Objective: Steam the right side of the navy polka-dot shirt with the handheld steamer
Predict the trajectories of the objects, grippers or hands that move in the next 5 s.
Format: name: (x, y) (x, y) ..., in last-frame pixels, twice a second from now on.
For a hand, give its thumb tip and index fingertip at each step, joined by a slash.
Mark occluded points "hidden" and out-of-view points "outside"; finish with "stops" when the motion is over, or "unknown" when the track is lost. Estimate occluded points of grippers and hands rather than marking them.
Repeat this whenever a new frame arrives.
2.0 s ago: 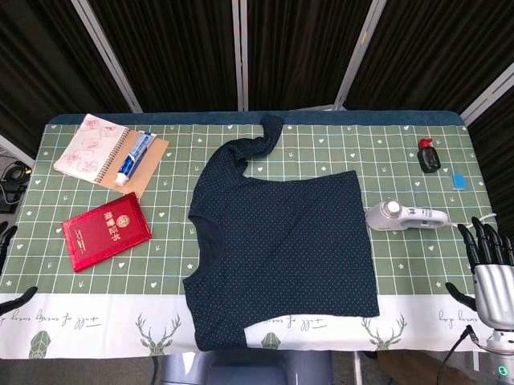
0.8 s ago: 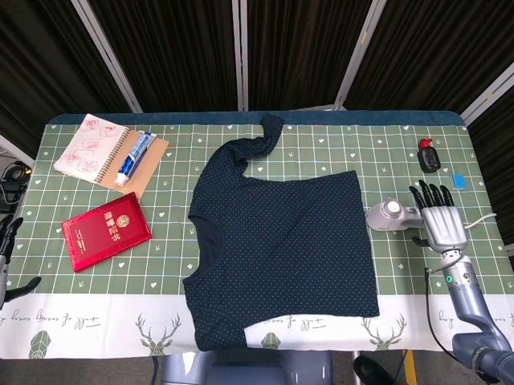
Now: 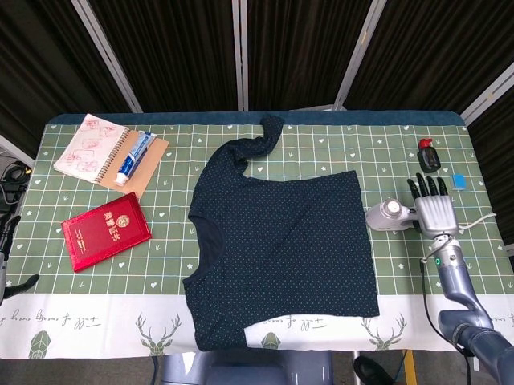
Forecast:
white handheld steamer: (402, 217) (402, 215) (402, 214) (405, 207) (364, 212) (312, 232) (282, 255) (298, 252) (333, 241) (326, 250) (305, 280)
right robot hand: (414, 222)/(409, 180) (413, 219)/(407, 175) (411, 219)/(408, 192) (413, 212)/(413, 194) (378, 214)/(373, 197) (328, 230)/(317, 214) (294, 252)/(278, 237) (311, 248)/(295, 232) (347, 239)/(332, 224) (340, 246)/(325, 231) (317, 272)/(300, 256)

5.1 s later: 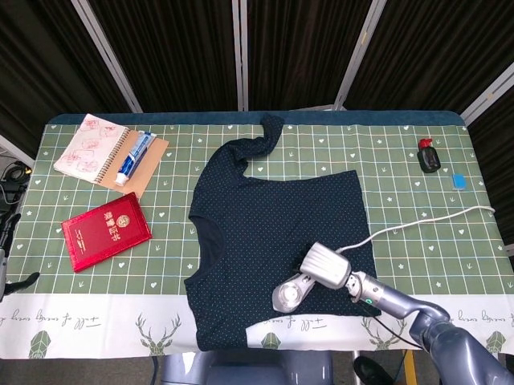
white handheld steamer: (302, 285) (322, 275) (357, 248) (344, 257) (316, 279) (327, 275) (350, 264) (336, 270) (322, 275) (349, 244) (398, 213)
left robot hand: (39, 274)/(20, 214) (39, 274)/(21, 214) (41, 274)/(23, 215) (41, 274)/(24, 215) (40, 274)/(23, 215) (41, 274)/(23, 215) (44, 276)/(28, 216) stops
right robot hand: (313, 276)/(296, 260) (334, 268)/(318, 253) (370, 247)/(358, 229) (358, 255)/(344, 238) (329, 274)/(312, 258) (341, 271)/(325, 254) (365, 262)/(350, 245) (350, 268)/(335, 251) (335, 270)/(319, 253) (360, 241)/(348, 223) (406, 215)/(401, 194)

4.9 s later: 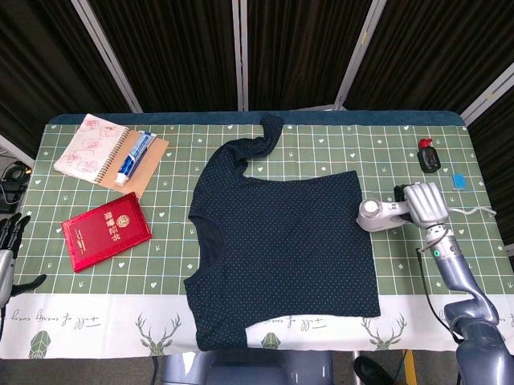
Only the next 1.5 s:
white handheld steamer: (394, 214) (412, 212) (412, 220) (410, 225)
right robot hand: (402, 216)/(397, 196) (420, 215)/(414, 187) (418, 230)/(412, 179) (418, 255)/(410, 201)

